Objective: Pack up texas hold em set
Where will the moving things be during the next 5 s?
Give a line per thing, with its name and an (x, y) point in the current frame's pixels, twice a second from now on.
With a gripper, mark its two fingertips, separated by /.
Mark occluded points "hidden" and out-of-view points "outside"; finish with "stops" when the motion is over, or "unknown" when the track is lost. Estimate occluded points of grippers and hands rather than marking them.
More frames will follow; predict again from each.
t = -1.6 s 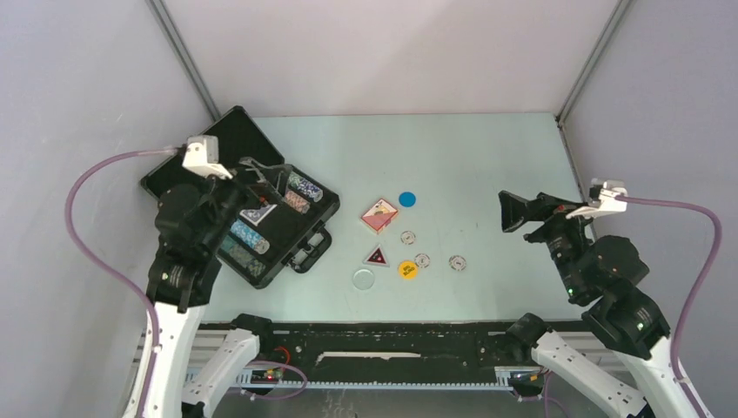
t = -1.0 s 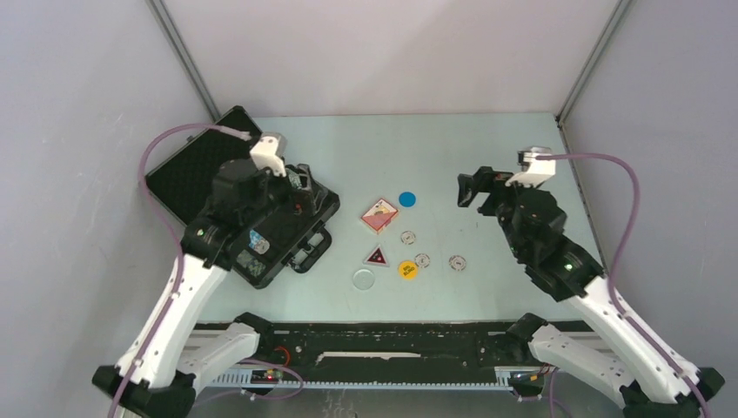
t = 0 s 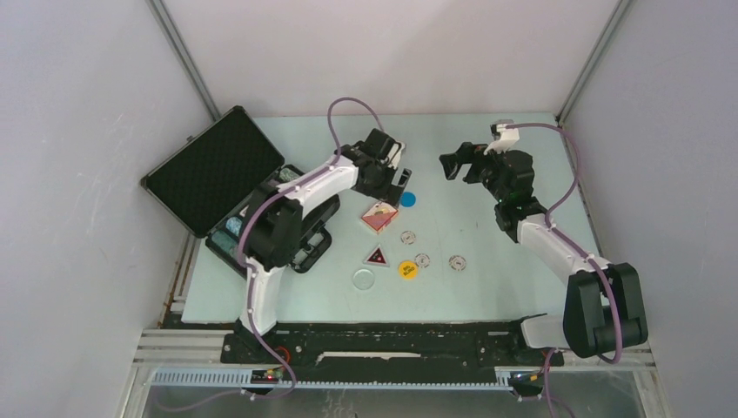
red playing card deck: (379, 215) (379, 215) (379, 215) (379, 215) (379, 215) hidden (298, 232) (290, 226) stops
robot's left gripper: (372, 195)/(398, 205) (374, 205)/(398, 219) (371, 206)/(395, 222) (370, 210)/(392, 224) (372, 209)/(389, 221) (326, 194)/(346, 208) (281, 215)/(299, 230) (281, 215)/(300, 228) (280, 218)/(299, 229) (279, 218)/(299, 230) (271, 205)/(299, 216)
robot's right gripper: (443, 156)/(469, 154) (441, 157)/(467, 153) (441, 157)/(467, 153) (440, 158)/(467, 153) (440, 158)/(466, 153) (428, 164)/(454, 155) (422, 170)/(447, 159) stops

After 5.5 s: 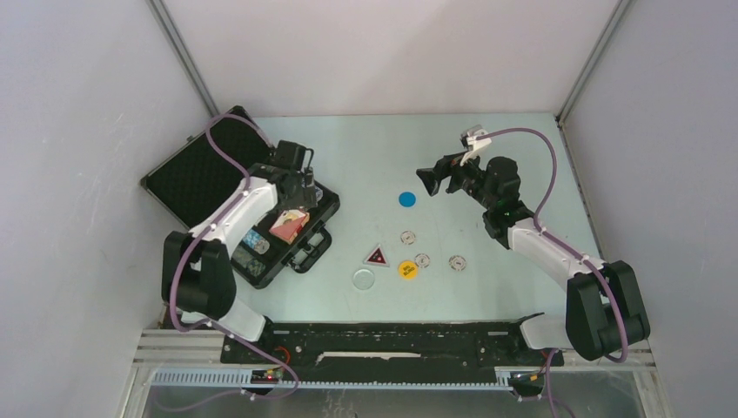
robot's left gripper: (277, 209)/(307, 205) (283, 210)/(309, 206) (282, 212)/(306, 212) (281, 212)/(308, 215) (283, 216)/(303, 215) (275, 219)/(302, 216) (283, 222)/(301, 217) (284, 222)/(302, 216) (335, 231)/(363, 240) (369, 247)/(395, 264) (368, 252)/(391, 268)
robot's right gripper: (417, 171)/(442, 158) (417, 171)/(442, 158) (417, 170)/(442, 158) (417, 170)/(442, 157) (417, 170)/(442, 157) (417, 169)/(442, 157) (416, 171)/(441, 158) (416, 171)/(441, 158) (417, 171)/(442, 159) (455, 159)/(483, 159) (449, 159)/(476, 158)

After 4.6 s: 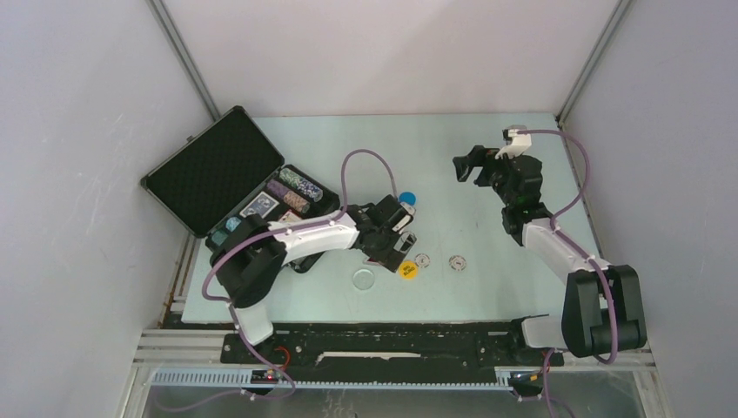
red and black triangular marker: (376, 256) (376, 256) (376, 256) (376, 256) (376, 256) (376, 256) (373, 254) (346, 242) (286, 222) (256, 204) (257, 199)
robot's left gripper: (370, 249)/(395, 266) (368, 253)/(391, 268) (372, 250)/(394, 265) (372, 250)/(394, 265) (370, 251)/(392, 266) (370, 252)/(391, 267) (372, 253)/(389, 265) (356, 233)/(375, 242) (268, 209)/(287, 202) (252, 204)/(270, 196) (246, 194)/(266, 188)
robot's right gripper: (455, 158)/(482, 158) (448, 160)/(475, 158) (446, 160)/(473, 158) (443, 164)/(470, 161) stops

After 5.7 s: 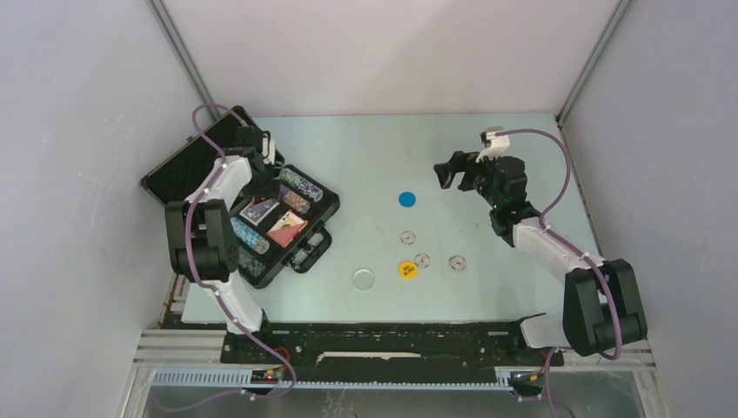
robot's left gripper: (255, 198)/(275, 200) (251, 197)/(277, 199) (244, 194)/(276, 192) (250, 191)/(271, 179) (248, 198)/(269, 188) (254, 199)/(271, 193) (249, 195)/(276, 191) (255, 203)/(280, 187) (256, 208)/(273, 187) (254, 202)/(268, 181) (249, 200)/(269, 181)

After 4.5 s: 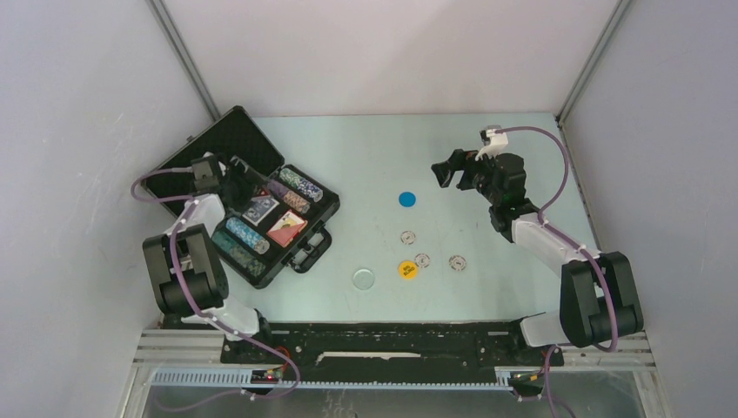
robot's left gripper: (253, 201)/(268, 180) (249, 200)/(269, 181) (252, 193)/(271, 175) (244, 182)/(266, 166) (246, 187)/(270, 175) (258, 181)/(278, 169) (261, 184)/(281, 173) (251, 190)/(274, 177) (251, 197)/(276, 185) (245, 196)/(273, 185) (288, 200)/(321, 197)

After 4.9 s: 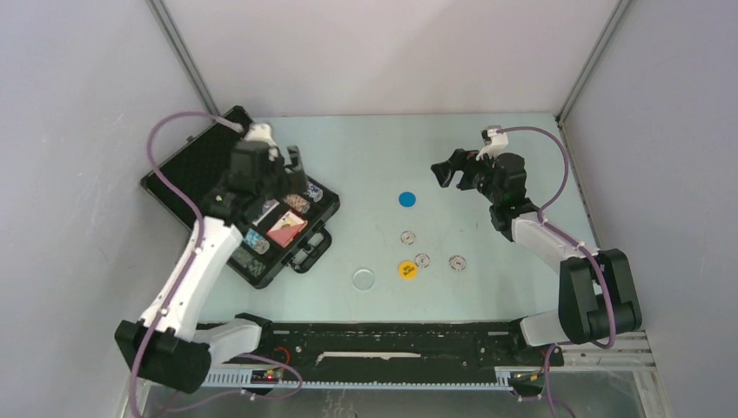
clear round dealer button: (363, 278) (363, 278) (363, 278) (363, 278) (363, 278) (363, 278) (362, 277) hidden (250, 211) stops
robot's left gripper: (272, 184)/(305, 178) (346, 264)/(376, 276) (355, 273)/(383, 285) (353, 271)/(381, 281) (351, 274)/(377, 285) (350, 276)/(376, 287) (352, 276)/(372, 285) (340, 251)/(359, 257) (251, 215)/(271, 211) (242, 214)/(260, 207) (245, 215)/(262, 207)

